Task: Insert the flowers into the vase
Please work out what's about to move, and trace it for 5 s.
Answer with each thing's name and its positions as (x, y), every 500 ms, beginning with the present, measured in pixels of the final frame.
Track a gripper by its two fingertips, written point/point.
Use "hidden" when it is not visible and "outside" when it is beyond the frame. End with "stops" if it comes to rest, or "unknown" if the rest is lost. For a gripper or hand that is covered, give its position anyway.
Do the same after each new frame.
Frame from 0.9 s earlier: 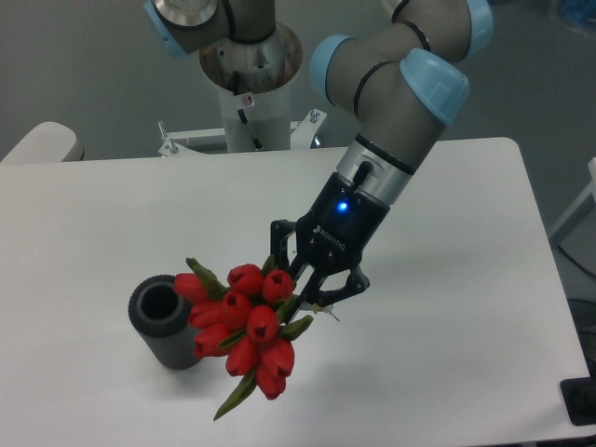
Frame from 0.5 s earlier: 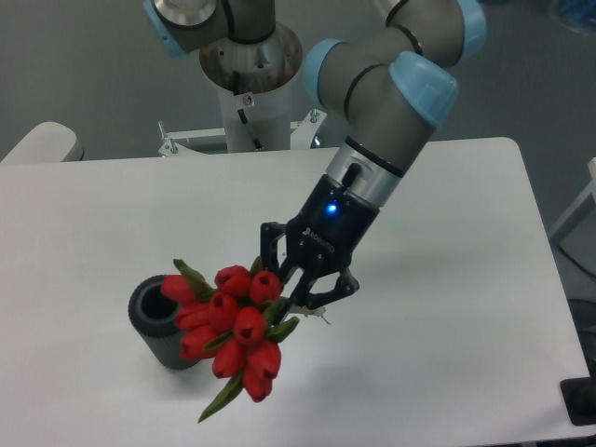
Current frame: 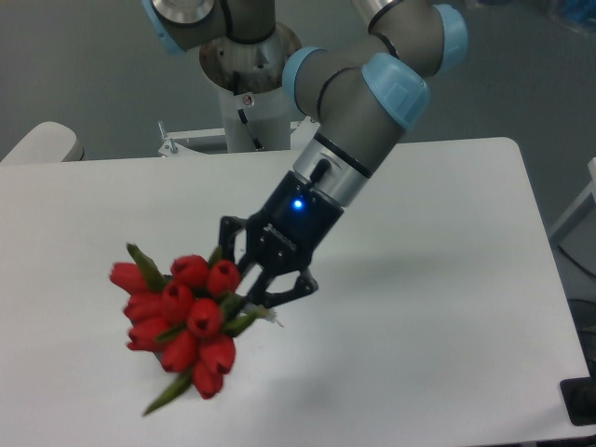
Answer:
red tulip bouquet: (187, 319) (119, 272) (65, 237) (66, 242) (75, 254) (88, 272) (97, 281) (104, 285) (121, 299) (133, 308) (133, 308)
gripper: (231, 324)/(215, 310) (145, 282)/(132, 264) (99, 261)/(89, 246) (101, 267)/(92, 254) (113, 281)/(105, 268) (123, 294)/(116, 281) (131, 300)/(124, 287) (137, 306)/(126, 286) (152, 311)/(136, 282) (169, 315)/(145, 274) (209, 316)/(174, 266)

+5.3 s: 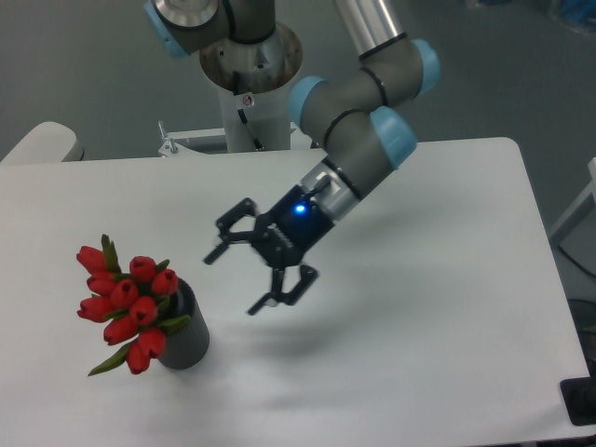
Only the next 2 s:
gripper: (244, 310)/(204, 263) (333, 312)/(285, 274) (392, 304)/(337, 274) (420, 311)/(366, 275) (427, 328)/(381, 287)

